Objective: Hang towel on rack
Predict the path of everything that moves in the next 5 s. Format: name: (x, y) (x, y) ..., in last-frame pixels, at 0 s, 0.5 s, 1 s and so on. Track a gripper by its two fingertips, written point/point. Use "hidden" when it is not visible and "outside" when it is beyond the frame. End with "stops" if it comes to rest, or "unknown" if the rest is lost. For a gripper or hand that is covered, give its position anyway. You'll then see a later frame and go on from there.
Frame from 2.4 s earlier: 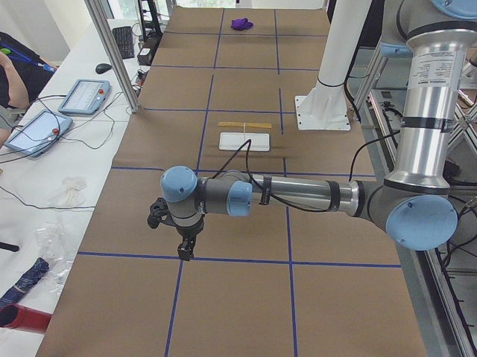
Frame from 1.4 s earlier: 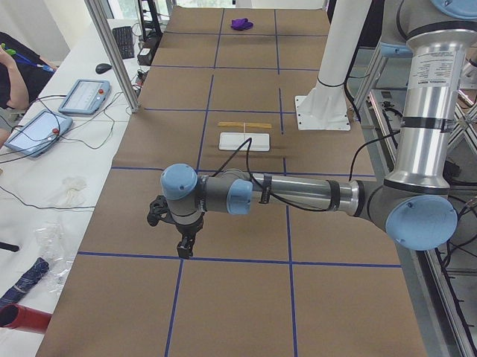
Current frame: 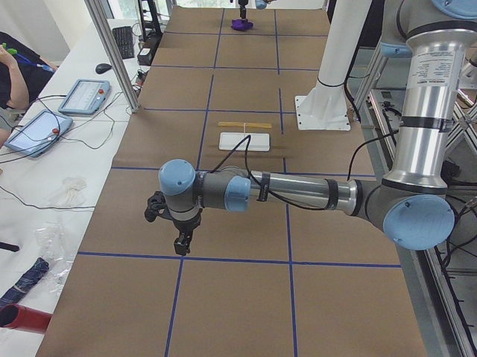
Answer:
purple towel: (241, 25) (240, 25) (234, 21) (225, 15) (216, 18) (207, 20) (201, 24) (209, 38) (217, 52) stops
robot's left gripper: (186, 251)/(196, 226) (185, 251)/(195, 225) (185, 250)/(195, 225) (178, 236)/(191, 212) (161, 210)/(172, 186) (162, 187)/(170, 164) (170, 167)/(176, 144) (180, 139)/(181, 116) (199, 114)/(196, 92) (210, 96)/(205, 76) (217, 87)/(213, 69)
robot's right gripper: (243, 28)/(241, 23) (242, 29)/(241, 27) (237, 26)/(236, 26) (226, 15)/(225, 14) (212, 7)/(212, 7) (203, 11)/(203, 11) (204, 27)/(204, 28) (213, 41)/(213, 42) (220, 47)/(221, 49) stops

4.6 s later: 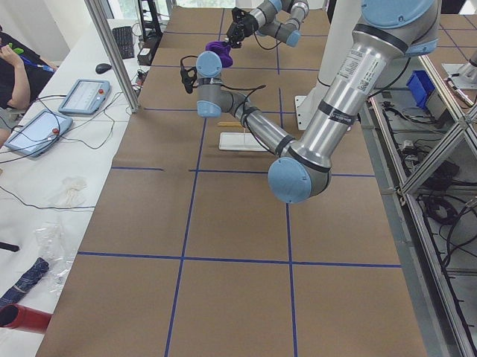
purple towel: (219, 54) (220, 54) (220, 54) (221, 54) (222, 54) (224, 54) (225, 54) (227, 54) (229, 55) stops
robot's left gripper: (211, 93)/(206, 74) (219, 85)/(215, 68) (223, 79)/(218, 64) (224, 75)/(218, 60) (225, 75)/(220, 60) (226, 73)/(221, 59) (226, 72)/(221, 58) (226, 71)/(221, 57) (225, 71)/(221, 57) stops
robot's right gripper: (221, 47)/(222, 48) (222, 47)/(223, 48) (222, 45)/(223, 47) (223, 45)/(223, 47) (224, 45)/(224, 47) (224, 44)/(224, 46) (225, 45)/(225, 47) (227, 45)/(228, 47) (231, 45)/(231, 47) stops

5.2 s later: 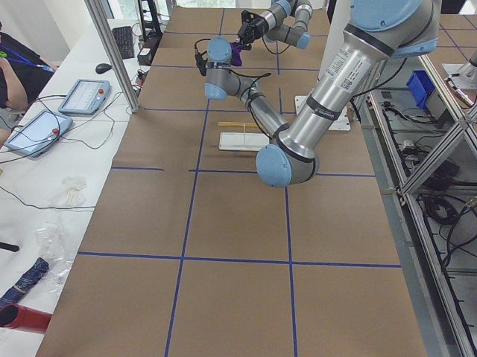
purple towel: (231, 56) (231, 73) (232, 91) (229, 97) (223, 91) (219, 81) (222, 79) (237, 87) (242, 98) (243, 110) (244, 121)
robot's left gripper: (223, 64)/(223, 63) (223, 63)/(223, 63) (222, 64)/(222, 64) (220, 64)/(220, 63) (223, 54)/(223, 54) (216, 38)/(216, 37) (213, 38)/(213, 38) (228, 51)/(228, 51) (240, 70)/(240, 70) (236, 94)/(236, 93) (230, 109)/(230, 109)
robot's right gripper: (232, 46)/(232, 48) (232, 45)/(233, 49) (236, 38)/(237, 52) (240, 37)/(240, 51) (218, 30)/(221, 36) (209, 26)/(212, 25) (206, 19)/(209, 13) (210, 10)/outside (219, 5)/outside (222, 5)/outside (223, 6)/outside

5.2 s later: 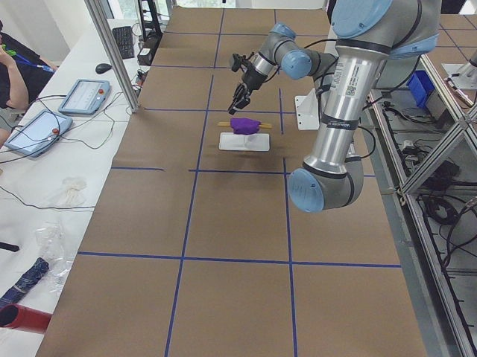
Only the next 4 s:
robot's left gripper: (229, 114)/(229, 113) (228, 122)/(228, 113) (210, 124)/(218, 117) (170, 159)/(185, 148) (173, 229)/(186, 207) (207, 267)/(213, 240) stops
robot's right gripper: (224, 6)/outside (226, 7)/outside (232, 5)/outside (236, 3)/outside (236, 5)/(235, 0) stops

